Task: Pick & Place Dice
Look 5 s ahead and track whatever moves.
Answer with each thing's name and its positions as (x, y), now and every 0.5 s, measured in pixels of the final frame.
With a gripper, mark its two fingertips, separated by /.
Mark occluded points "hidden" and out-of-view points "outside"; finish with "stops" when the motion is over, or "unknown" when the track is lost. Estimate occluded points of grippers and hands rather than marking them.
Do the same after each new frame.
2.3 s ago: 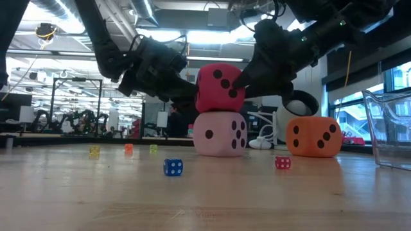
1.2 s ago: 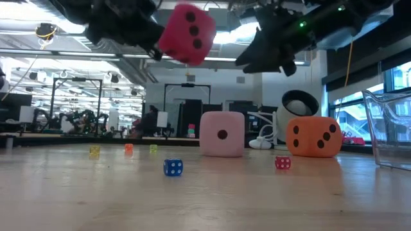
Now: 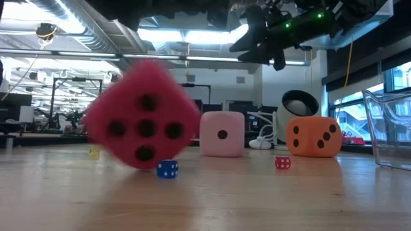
large magenta foam die: (143, 116) (48, 117) (55, 122) (57, 127) (57, 127) (57, 127) (56, 127) (54, 126) (65, 124) (97, 112) (176, 66)
robot's left gripper: outside (232, 18)/(232, 17) outside (131, 5)/outside (98, 57)/(103, 36) (99, 76)/(105, 61) (85, 111)/(90, 89) (64, 132)/(68, 107) (60, 145)/(62, 135) (101, 107)/(102, 98) (168, 57)/(167, 54)
robot's right gripper: (230, 51)/(238, 59) (232, 58)/(240, 65) (233, 64)/(241, 69) (234, 65)/(241, 70) (234, 65)/(241, 70) (232, 62)/(239, 69) (231, 62)/(238, 69) (231, 62)/(238, 69) (231, 62)/(238, 69) (236, 35)/(242, 44) outside

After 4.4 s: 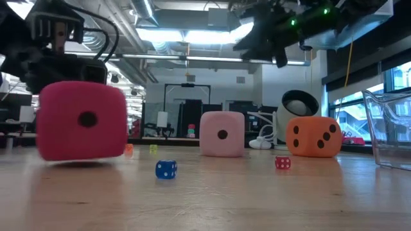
large magenta foam die: (82, 121) (160, 75) (245, 42) (333, 16) (385, 0) hidden hidden hidden hidden hidden hidden
robot's left gripper: (93, 115)/(93, 107) (156, 65)/(155, 61) (219, 23)/(219, 20) outside outside outside outside outside outside outside outside
robot's right gripper: (233, 48)/(240, 56) outside outside outside outside outside outside outside outside outside outside

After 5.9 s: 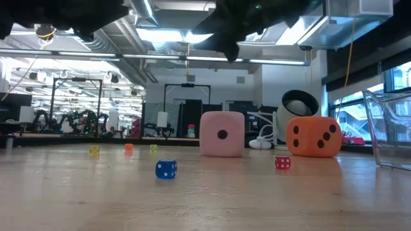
small lime green die: (153, 148) (153, 148) (153, 148) (153, 148) (153, 148) (153, 148) (153, 148) (153, 148) (152, 147) (150, 143) (151, 116)
robot's left gripper: (127, 8)/outside (110, 12)/(106, 5) (108, 6)/outside (107, 5)/outside (107, 8)/(102, 1) (107, 8)/(102, 1) (107, 8)/(102, 2) (107, 9)/(102, 2) (108, 11)/(103, 4) (108, 13)/(103, 6) (109, 17)/(106, 11)
robot's right gripper: (193, 34)/(194, 47) (154, 70)/(158, 79) (146, 111)/(151, 117) (152, 123)/(157, 127) (145, 129)/(151, 130) (148, 142)/(155, 142) (154, 147)/(160, 146) (153, 146)/(159, 146) (153, 145)/(155, 145) (149, 143)/(150, 144) (149, 113)/(150, 114)

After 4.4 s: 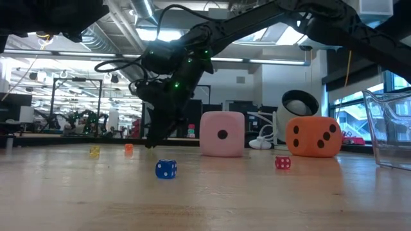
small lime green die: (150, 146) (149, 124) (163, 58) hidden hidden (369, 2) (405, 64) (410, 78) (408, 80) (404, 81) hidden
robot's left gripper: (108, 12)/(103, 6) (109, 16)/(105, 10) (110, 19)/(106, 13) stops
robot's right gripper: (149, 143)/(151, 144) (148, 121)/(150, 122) (163, 56)/(165, 57) (227, 8)/(229, 8) outside outside outside outside outside/(408, 85) (408, 77)/(399, 87) outside

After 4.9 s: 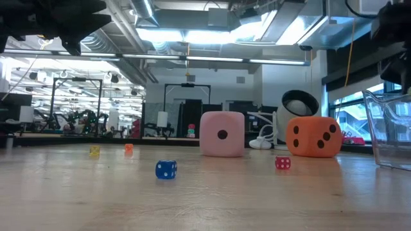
clear plastic bin: (395, 130) (401, 130) stops
robot's left gripper: (110, 21)/(106, 10) (110, 20)/(106, 10) (110, 21)/(106, 10) (110, 20)/(106, 10) (110, 20)/(106, 9) (111, 20)/(107, 10) (113, 23)/(113, 16) (114, 23)/(114, 14) (113, 24)/(108, 14) stops
robot's right gripper: outside/(407, 101) outside outside (396, 34)/(377, 54) (323, 18)/(318, 32) (289, 51)/(288, 61) (254, 1)/(252, 18) (224, 20)/(220, 37) (267, 102)/(258, 113) (272, 128)/(263, 132) (275, 139)/(267, 143)

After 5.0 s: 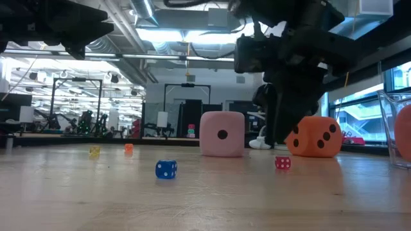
small red die: (283, 162) (283, 162) (283, 162) (283, 162) (283, 162) (283, 163) (283, 163) (283, 163) (266, 116) (260, 49) (290, 8)
robot's right gripper: (275, 139)/(267, 143) (271, 133)/(262, 138) (284, 172)/(273, 173) (288, 176)/(275, 176) (290, 173)/(276, 173) (294, 168)/(279, 168) (296, 169)/(280, 168) (286, 168)/(281, 168) (268, 144)/(263, 144) (254, 38)/(250, 42) (289, 2)/(284, 7)

